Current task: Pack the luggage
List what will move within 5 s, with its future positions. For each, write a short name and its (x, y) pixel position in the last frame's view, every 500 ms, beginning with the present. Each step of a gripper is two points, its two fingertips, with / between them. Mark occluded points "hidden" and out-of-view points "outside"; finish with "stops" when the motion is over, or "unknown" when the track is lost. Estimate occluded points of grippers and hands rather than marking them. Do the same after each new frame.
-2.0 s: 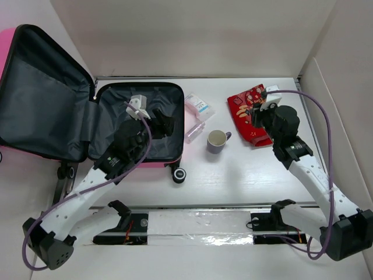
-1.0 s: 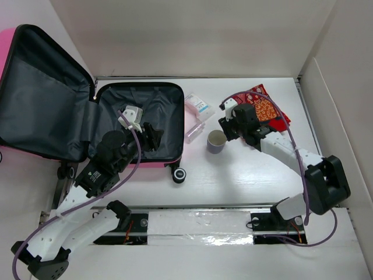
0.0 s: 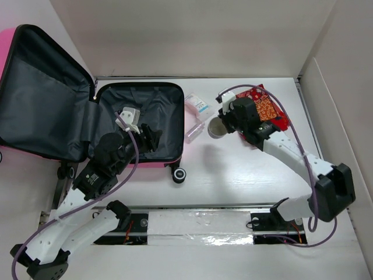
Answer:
purple mug: (219, 128) (190, 131) (162, 134) (143, 137) stops
small clear bottle: (195, 132) (195, 132) (195, 132) (195, 132) (195, 132) (195, 132) (196, 131) (199, 132) (194, 132) (181, 134) (168, 137)
robot's left gripper: (149, 127)/(161, 130) (123, 127)/(134, 128) (117, 127)/(127, 127) (117, 127)/(128, 127) (120, 127)/(130, 127) (121, 127)/(132, 128) (122, 127)/(133, 128) stops
robot's right gripper: (223, 121)/(224, 120) (167, 104)/(168, 103) (147, 115)/(148, 114) (144, 127)/(153, 118) (202, 101)/(207, 100) (193, 127)/(208, 126) (191, 126)/(203, 128) (199, 129)/(209, 130) (206, 130)/(214, 130) (170, 111)/(178, 108) (162, 124)/(173, 120)

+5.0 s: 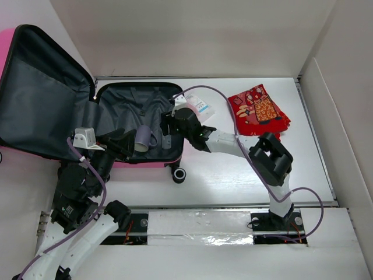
white plastic packet with blue label: (199, 107) (199, 107) (199, 107) (199, 107) (179, 93) (151, 115) stops
folded red patterned cloth: (258, 115) (258, 115) (258, 115) (258, 115) (258, 115) (258, 115) (258, 115) (258, 115) (255, 117) (246, 122) (246, 123)
robot's left gripper: (124, 127)/(135, 128) (124, 127)/(135, 128) (124, 127)/(135, 128) (124, 127)/(135, 128) (126, 127)/(137, 128) (126, 127)/(137, 127) (148, 124)/(150, 124) (195, 116)/(197, 116) (215, 121)/(231, 124) (215, 126)/(232, 127) (213, 119)/(230, 118)
robot's right gripper: (162, 123)/(174, 119) (201, 92)/(203, 92) (194, 112)/(207, 107) (203, 114)/(206, 113) (183, 101)/(187, 99) (179, 111)/(185, 108) (235, 115)/(235, 115) (264, 104)/(282, 109) (261, 107)/(274, 113) (250, 120)/(261, 124) (257, 108)/(273, 111)

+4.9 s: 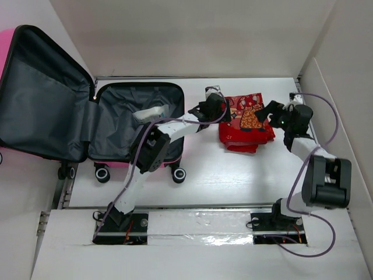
folded red patterned cloth: (245, 123) (248, 124) (245, 122) (226, 112) (168, 98) (141, 125) stops
pink wheeled suitcase: (90, 106) (90, 106) (90, 106) (90, 106) (90, 106) (90, 106) (90, 106) (90, 106) (90, 106) (94, 104) (122, 110)
robot's left gripper: (213, 118)/(230, 117) (222, 116)/(237, 115) (234, 118)/(236, 118) (230, 105)/(232, 106) (142, 91)/(144, 90) (110, 124)/(122, 116) (70, 135)/(72, 133) (52, 165)/(62, 147) (36, 152)/(40, 144) (44, 144)/(45, 142) (115, 127)/(123, 127)
robot's right gripper: (256, 112)/(269, 116) (251, 110)/(267, 110) (254, 109)/(273, 104) (256, 114)/(276, 110) (250, 117)/(269, 113) (247, 120)/(265, 115) (247, 121)/(249, 120) (236, 125)/(244, 119) stops

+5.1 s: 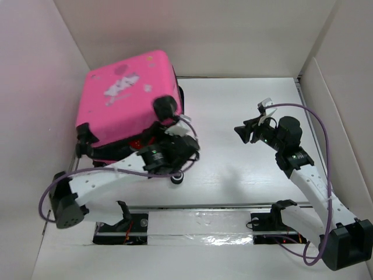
pink wheeled suitcase: (131, 113) (138, 119) (138, 119) (140, 119) (161, 124) (181, 126) (186, 126) (186, 123) (188, 122) stops
robot's left gripper: (143, 129)/(159, 135) (146, 122)/(161, 122) (71, 99)/(74, 95) (76, 118)/(79, 115) (101, 131)/(103, 129) (135, 152)/(137, 150) (142, 159)/(143, 158) (159, 170)/(162, 169) (183, 173)/(198, 174) (165, 151)/(172, 150) (139, 82)/(151, 73)
robot's right gripper: (235, 127)/(243, 122) (241, 123)/(241, 123) (236, 125)/(236, 125) (234, 125)/(234, 125) (251, 119)/(252, 119) (253, 119)/(267, 118) (248, 104)/(261, 105) (217, 94)/(228, 90) (227, 70)/(244, 66) (251, 72)/(251, 72) (251, 123)/(251, 123)

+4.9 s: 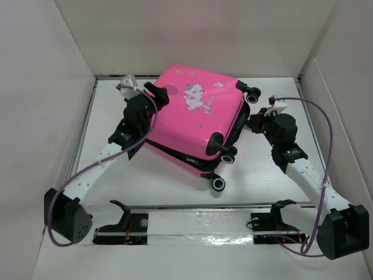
pink wheeled suitcase: (191, 122) (191, 122) (195, 123) (200, 122) (200, 125) (204, 123) (208, 120) stops
robot's left gripper: (151, 96)/(164, 89) (125, 93)/(134, 83) (138, 109)/(147, 100) (140, 144)/(149, 135) (160, 169)/(171, 165) (159, 161)/(171, 157) (159, 152)/(171, 148) (168, 146)/(171, 145) (178, 165)/(180, 165) (190, 167)/(194, 167) (195, 167)/(199, 168)
robot's right gripper: (252, 114)/(252, 114) (250, 126)/(250, 126) (246, 118)/(246, 118) (234, 97)/(235, 96) (196, 74)/(205, 68) (218, 95)/(218, 95) (231, 154)/(233, 152) (233, 162)/(234, 161) (224, 175)/(230, 171) (224, 169)/(227, 166) (219, 178)/(220, 177)

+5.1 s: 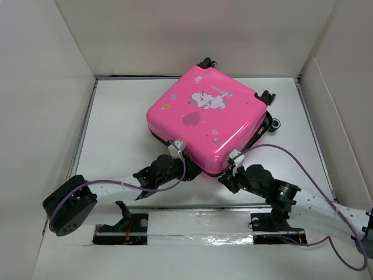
pink wheeled suitcase: (209, 120) (210, 118) (208, 116) (205, 118) (204, 120) (201, 125) (197, 129) (201, 138) (200, 125) (191, 125) (192, 135)
robot's left gripper: (196, 167)/(200, 168) (198, 166)/(202, 167) (166, 152)/(177, 150) (128, 103)/(136, 93) (138, 93)/(145, 84) (151, 91)/(159, 85) (151, 101)/(158, 95) (137, 124)/(145, 116) (136, 107)/(143, 98) (133, 93)/(143, 82) (126, 116)/(136, 104)
robot's right gripper: (218, 180)/(218, 180) (202, 177)/(202, 177) (185, 170)/(185, 170) (187, 177)/(187, 177) (205, 177)/(210, 175) (252, 151)/(259, 152) (259, 131)/(270, 133) (236, 110)/(247, 108) (230, 97)/(240, 96) (222, 93)/(235, 93) (235, 96)/(244, 94)

